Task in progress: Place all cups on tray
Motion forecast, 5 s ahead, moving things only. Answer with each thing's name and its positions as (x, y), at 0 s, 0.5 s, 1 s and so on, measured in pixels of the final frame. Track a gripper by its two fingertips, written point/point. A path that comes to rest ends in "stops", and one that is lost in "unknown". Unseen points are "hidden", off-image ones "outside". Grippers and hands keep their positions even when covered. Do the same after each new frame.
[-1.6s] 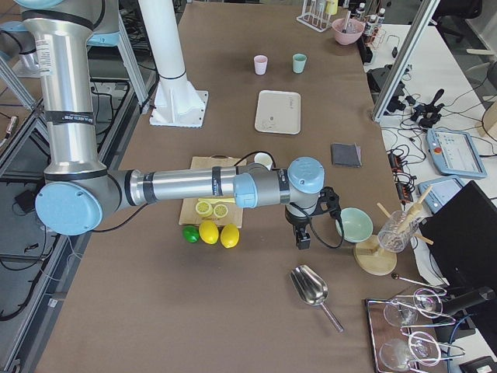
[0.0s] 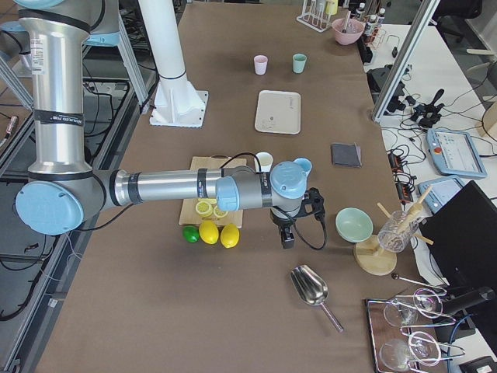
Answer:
pink cup: (260, 64) (260, 64) (260, 64) (260, 64) (260, 64) (260, 64) (260, 65) (262, 68) (263, 73) (264, 80) (265, 87)
cream cup: (263, 164) hidden hidden hidden (263, 164) (263, 164) (263, 164) (263, 164) (264, 158) (266, 140) (268, 123)
robot's left gripper: outside outside outside/(276, 3) (274, 16)/(273, 22) (268, 36)/(266, 43) (262, 49)/(260, 55) (258, 58)/(258, 59) (258, 59)/(258, 59) (263, 65)/(263, 65) (264, 80)/(264, 80) (263, 83)/(263, 84)
robot's right gripper: (279, 216)/(285, 242) (280, 210)/(286, 236) (284, 189)/(287, 214) (274, 164)/(276, 186) (269, 156)/(271, 176) (269, 153)/(272, 171) (268, 156)/(270, 173) (265, 158)/(267, 174) (263, 163)/(264, 171) (265, 162)/(265, 162) (271, 138)/(272, 138)

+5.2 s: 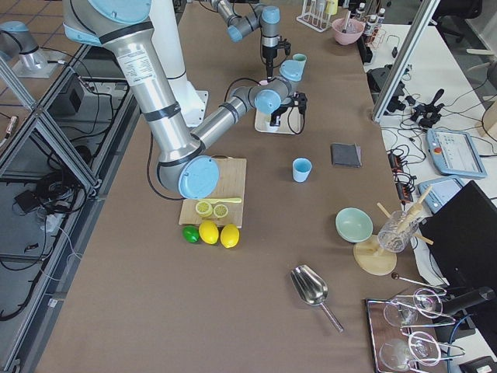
green cup: (299, 63) (299, 63) (299, 63) (298, 63) (298, 64) (298, 64) (299, 69) (294, 79) (288, 89) hidden hidden
blue cup: (301, 169) (301, 169) (301, 169) (301, 169) (301, 169) (301, 169) (301, 169) (301, 166) (300, 162) (296, 146) (291, 127)
robot's left gripper: (266, 77)/(266, 82) (280, 55)/(279, 63) (297, 41)/(295, 50) (301, 43)/(298, 52) (297, 54)/(296, 60) (295, 59)/(295, 59) (297, 63)/(297, 63) (290, 76)/(290, 76) (284, 84)/(284, 85) (284, 80)/(284, 84) (294, 55)/(294, 63)
robot's right gripper: (271, 126)/(271, 127) (272, 114)/(272, 115) (269, 113)/(269, 117) (282, 107)/(282, 123) (297, 127)/(299, 145) (303, 150)/(306, 168) (306, 169)/(309, 185) (299, 177)/(301, 189) (299, 171)/(299, 174) (299, 139)/(299, 139) (285, 117)/(285, 117)

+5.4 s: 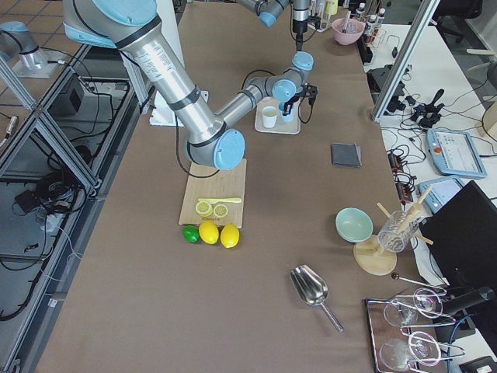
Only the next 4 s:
robot's left gripper: (297, 49)/(296, 56) (297, 44)/(297, 51) (297, 26)/(296, 33) (295, 1)/(292, 9) outside/(282, 1) outside outside stops
robot's right gripper: (284, 114)/(284, 114) (290, 108)/(289, 119) (299, 133)/(299, 151) (300, 181)/(304, 203) (289, 217)/(295, 243) (285, 228)/(291, 255) (286, 228)/(292, 254) (285, 228)/(291, 254) (282, 229)/(287, 256)

